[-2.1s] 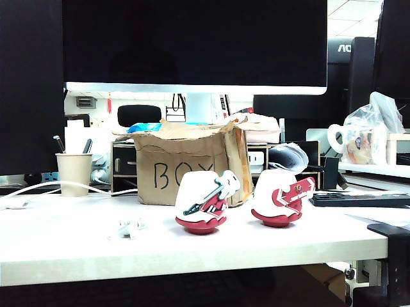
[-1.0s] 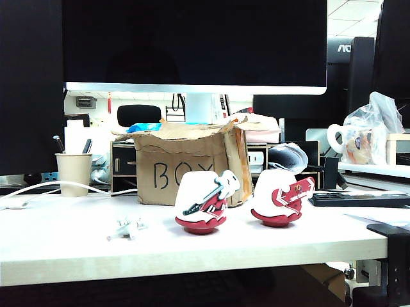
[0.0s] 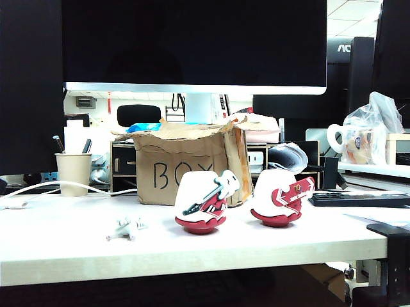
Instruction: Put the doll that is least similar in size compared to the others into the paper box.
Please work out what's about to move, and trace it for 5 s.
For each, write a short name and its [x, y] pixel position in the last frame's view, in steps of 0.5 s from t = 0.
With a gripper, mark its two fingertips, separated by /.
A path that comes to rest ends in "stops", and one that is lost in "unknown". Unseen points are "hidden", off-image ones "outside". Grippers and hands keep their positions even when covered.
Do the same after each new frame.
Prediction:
robot's right gripper: outside outside outside outside [121, 86]/[121, 86] [65, 172]/[116, 183] [71, 200]/[137, 206] [81, 206]/[139, 209] [72, 212]/[133, 213] [77, 217]/[138, 217] [87, 213]/[145, 215]

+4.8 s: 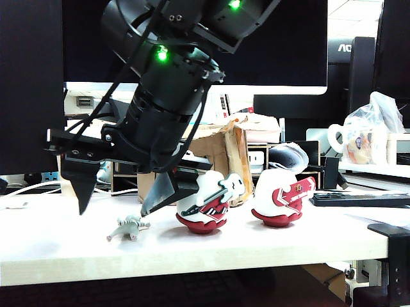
small grey striped animal figurine: [129, 228] [129, 228] [129, 228] [129, 228] [122, 228] [121, 228] [116, 224] [106, 221] [96, 186] [95, 141] [108, 120]
red and white doll with white guitar: [206, 201] [207, 202] [203, 202] [200, 201] [202, 201] [202, 201] [201, 200] [199, 200] stops
robot's left gripper: [11, 189]/[11, 189] [11, 189]/[11, 189] [11, 189]/[11, 189] [11, 189]/[11, 189] [11, 189]/[11, 189] [11, 188]/[11, 188] [11, 188]/[11, 188] [11, 188]/[11, 188] [11, 186]/[11, 186] [12, 175]/[12, 175] [11, 142]/[11, 142]
robot's right gripper: [81, 212]/[140, 215] [85, 220]/[144, 221] [79, 219]/[140, 221] [80, 226]/[140, 228] [74, 231]/[130, 232] [90, 227]/[136, 227] [102, 228]/[122, 229] [96, 224]/[111, 225] [84, 189]/[99, 191] [83, 139]/[97, 143] [101, 113]/[115, 117]

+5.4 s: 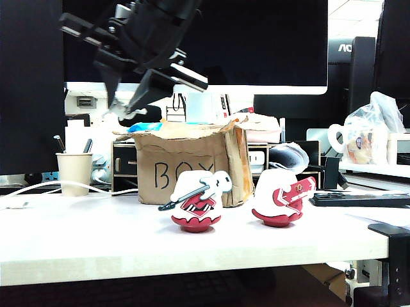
small grey striped animal figurine: [122, 110] [177, 100] [206, 103] hidden hidden hidden hidden hidden hidden hidden hidden
robot's left gripper: [0, 122]/[0, 122] outside outside outside outside stops
robot's right gripper: [112, 107]/[124, 111] [163, 90]/[172, 95] [199, 100]/[207, 104] [192, 110]/[194, 110] [214, 74]/[214, 74] [227, 23]/[227, 23] outside outside outside outside outside

